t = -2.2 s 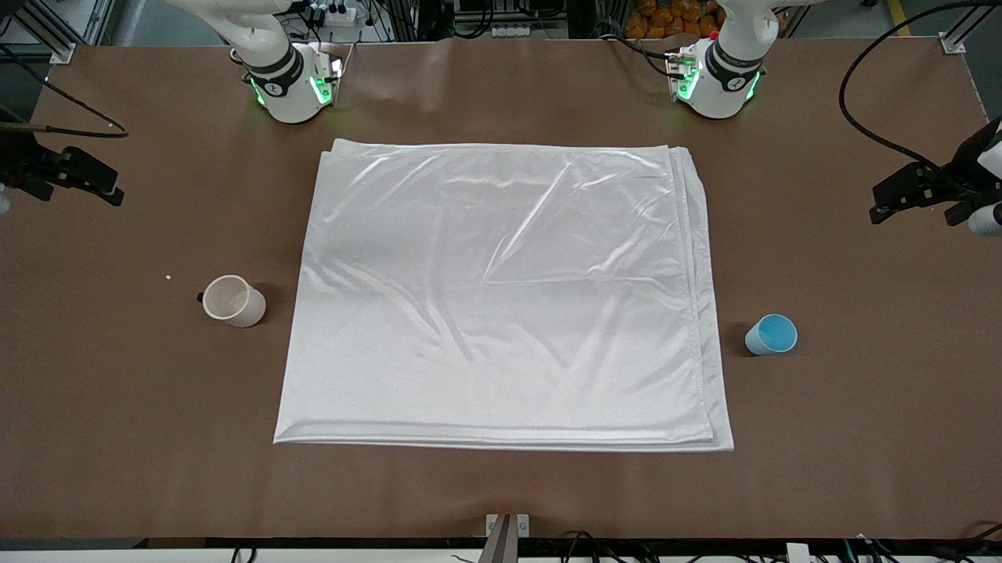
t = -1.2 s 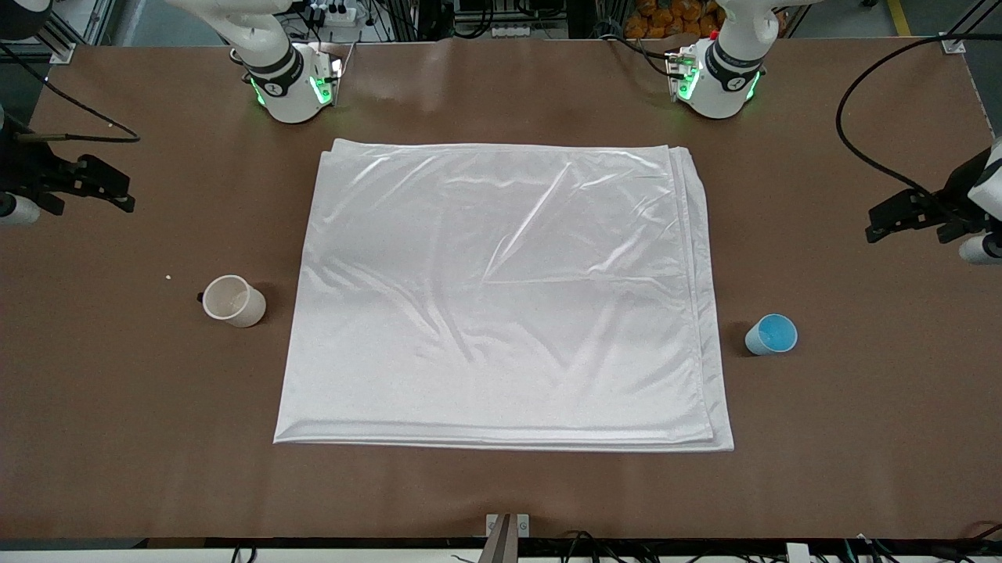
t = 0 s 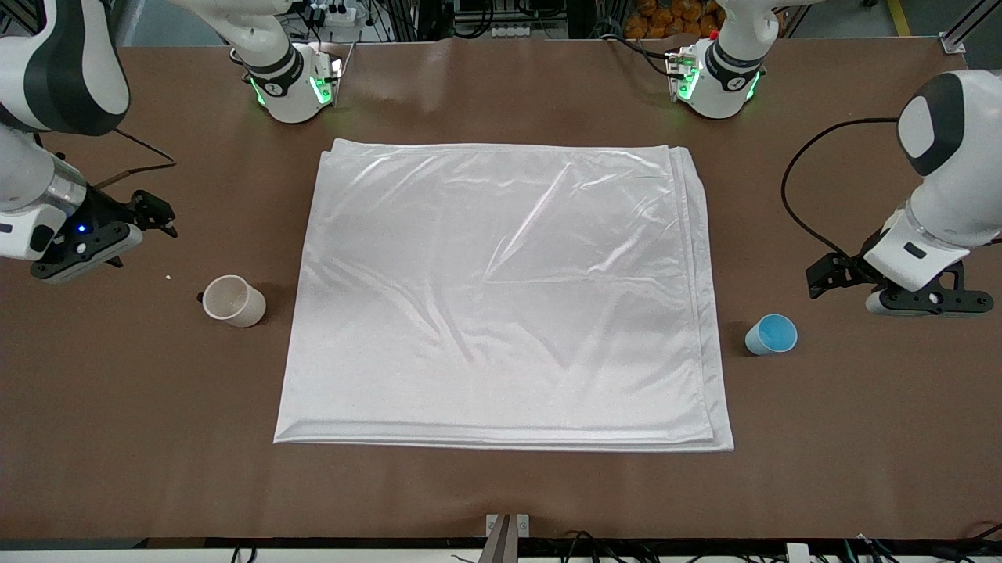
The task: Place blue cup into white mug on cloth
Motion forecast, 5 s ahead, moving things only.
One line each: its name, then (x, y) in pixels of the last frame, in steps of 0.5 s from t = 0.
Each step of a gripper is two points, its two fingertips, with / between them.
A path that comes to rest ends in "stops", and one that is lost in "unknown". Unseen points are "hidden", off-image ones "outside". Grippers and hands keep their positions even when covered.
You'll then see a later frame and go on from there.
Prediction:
white mug: (233, 302) (233, 302) (233, 302) (233, 302) (233, 302) (233, 302) (233, 302) (233, 302) (229, 305) (225, 313) (271, 315)
robot's left gripper: (814, 295)/(871, 296) (786, 313)/(838, 315) (773, 318)/(821, 320) (768, 324)/(815, 326) (770, 329)/(810, 332) (775, 332)/(801, 334) (782, 336)/(784, 336) (785, 344)/(787, 344) (793, 344)/(795, 344) (805, 337)/(808, 338) (808, 332)/(810, 333)
robot's right gripper: (122, 261)/(172, 234) (142, 282)/(180, 245) (165, 298)/(187, 257) (182, 310)/(196, 268) (183, 314)/(194, 274) (193, 315)/(203, 276) (197, 314)/(208, 276) (202, 308)/(209, 284) (202, 303)/(205, 295) (181, 317)/(184, 309) (210, 326)/(211, 317)

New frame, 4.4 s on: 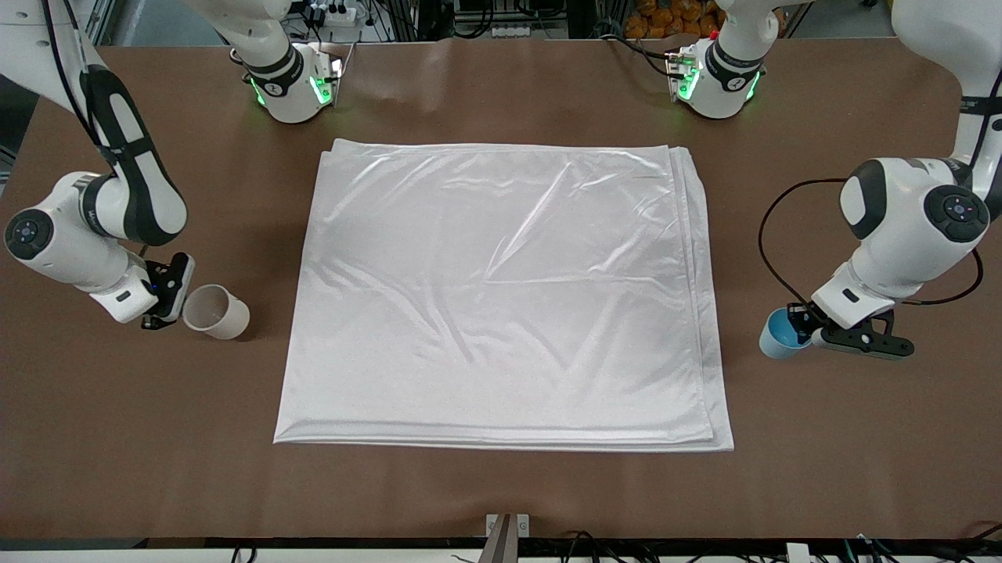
white mug: (216, 313) (262, 315) (323, 310) (400, 296) (449, 288) (470, 287) (480, 286) stops
blue cup: (784, 333) (785, 325) (780, 317) (763, 312) (740, 307) (716, 301) (698, 295) (693, 294) (670, 290) (606, 278) (543, 266)
robot's left gripper: (802, 340)/(804, 340) (810, 333)/(812, 333) (799, 326)/(801, 327) (785, 321)/(788, 321) (756, 315)/(758, 316) (732, 309)/(734, 309) (715, 302)/(717, 302) (712, 302)/(714, 302) (688, 295)/(691, 295) (601, 257)/(603, 257) (544, 248)/(546, 248)
robot's right gripper: (186, 313)/(188, 305) (190, 323)/(192, 314) (297, 324)/(297, 315) (373, 308)/(372, 299) (415, 297)/(414, 288) (445, 299)/(443, 291) (447, 299)/(445, 292) (451, 303)/(445, 285) (442, 313)/(432, 277) (388, 307)/(387, 264) (322, 301)/(335, 255)

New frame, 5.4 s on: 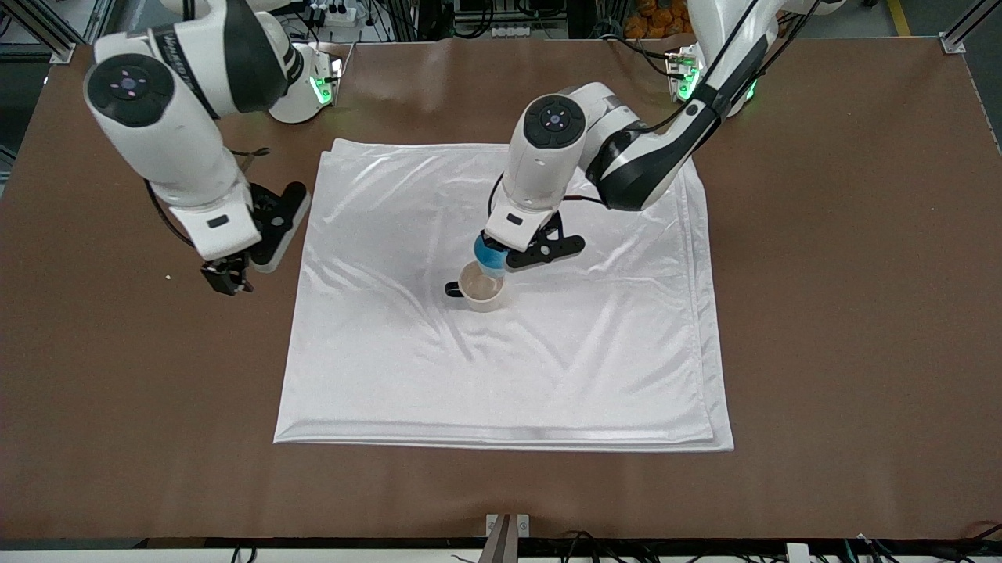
blue cup: (492, 257) (476, 269) (474, 277) (481, 284) stops
robot's left gripper: (511, 251)/(513, 251) (494, 261)/(496, 261) (490, 269)/(492, 268) (485, 273)/(499, 270) (486, 286)/(530, 276) (566, 297)/(618, 287) (696, 314)/(756, 309) (745, 310)/(808, 310) (763, 299)/(824, 296) (791, 289)/(853, 283) (829, 270)/(894, 270)
robot's right gripper: (245, 287)/(272, 239) (133, 254)/(180, 208) (97, 240)/(163, 209) (90, 232)/(159, 216) (93, 227)/(160, 215) (68, 223)/(135, 214) (58, 214)/(123, 211) (61, 212)/(126, 211) (71, 211)/(136, 212) (74, 211)/(138, 213) (82, 211)/(146, 211)

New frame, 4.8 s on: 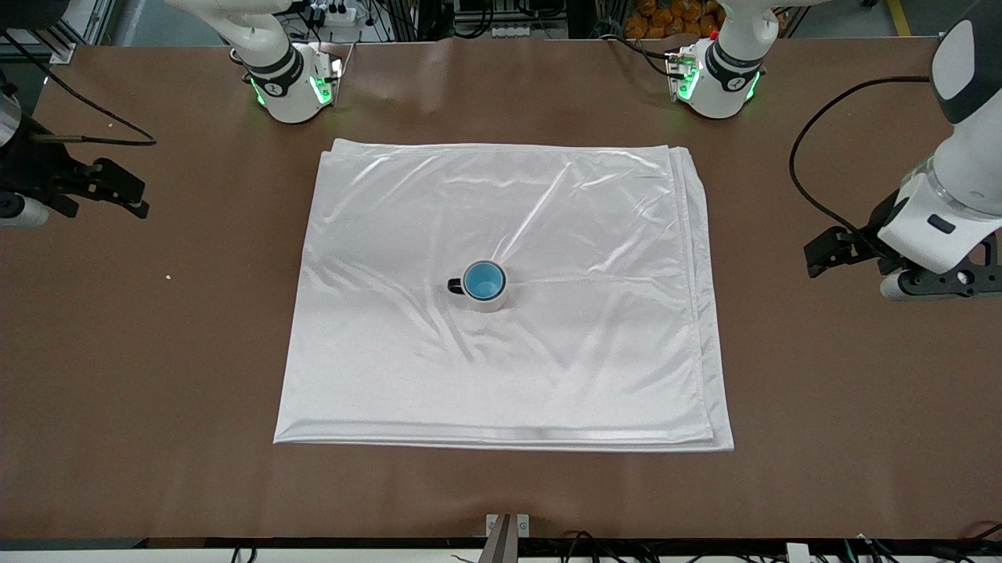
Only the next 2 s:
robot's left gripper: (812, 272)/(877, 269) (838, 263)/(903, 264) (841, 249)/(907, 250) (847, 236)/(914, 235) (845, 235)/(911, 235)

